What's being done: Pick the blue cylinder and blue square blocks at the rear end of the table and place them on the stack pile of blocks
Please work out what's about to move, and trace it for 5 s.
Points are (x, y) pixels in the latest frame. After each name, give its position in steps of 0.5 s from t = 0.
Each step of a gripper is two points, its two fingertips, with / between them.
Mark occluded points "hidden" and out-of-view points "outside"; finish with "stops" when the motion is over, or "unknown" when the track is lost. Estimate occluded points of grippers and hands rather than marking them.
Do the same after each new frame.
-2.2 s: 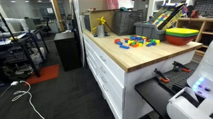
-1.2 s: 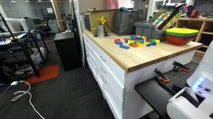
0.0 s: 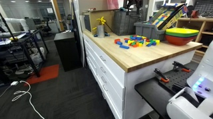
gripper: (137, 14)/(128, 15) (131, 19)/(122, 20) (126, 22)/(117, 23) (124, 22)/(116, 23) (123, 28)/(114, 28) (121, 32)/(113, 32) (120, 33)/(111, 33) (119, 35)/(111, 34) (123, 39)/(115, 39) (122, 42)/(115, 42) (124, 43)/(117, 43)

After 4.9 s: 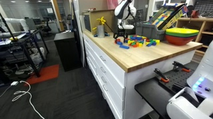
blue square block: (119, 43) (120, 43) (121, 43) (126, 42) (128, 40) (132, 36) (135, 37) (138, 38) (141, 40) stops
gripper: (124, 42)/(116, 42) (123, 44)/(119, 44) (122, 44)/(120, 44) (128, 44)/(125, 43) (131, 41)/(128, 40) (133, 37)/(131, 36) (138, 36)/(135, 35) (141, 37)/(138, 36) (143, 41)/(141, 40) (143, 41)/(140, 40) (144, 38)/(138, 37)

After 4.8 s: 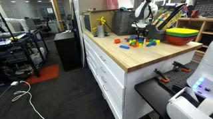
gripper: (143, 40)/(139, 39) (143, 35)/(136, 34) (141, 35)/(132, 34) (137, 35)/(128, 35) (134, 36)/(125, 37) (131, 39)/(124, 41) (128, 42)/(122, 44) (126, 44)/(120, 46) (126, 46)/(122, 48) (125, 47)/(123, 47) (127, 45)/(124, 45)

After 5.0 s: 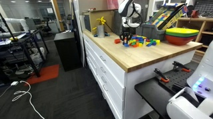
blue cylinder block: (126, 45) (127, 40) (129, 37) (131, 36) (132, 36) (133, 36) (135, 36) (136, 36) (137, 36) stops
gripper: (127, 45)/(124, 45) (129, 39)/(126, 39) (130, 37)/(127, 36) (132, 36)/(130, 35) (134, 35)/(131, 35) (134, 35)/(132, 35) (137, 35)/(134, 36) (137, 35)/(135, 36) (138, 35)/(137, 36) (138, 32)/(135, 34) (139, 30)/(134, 31)

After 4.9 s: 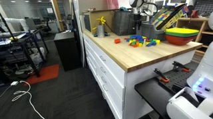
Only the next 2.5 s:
gripper: (139, 30)/(135, 31) (139, 31)/(133, 31) (136, 33)/(129, 33) (137, 32)/(130, 33) (143, 26)/(135, 27) (147, 22)/(140, 22)

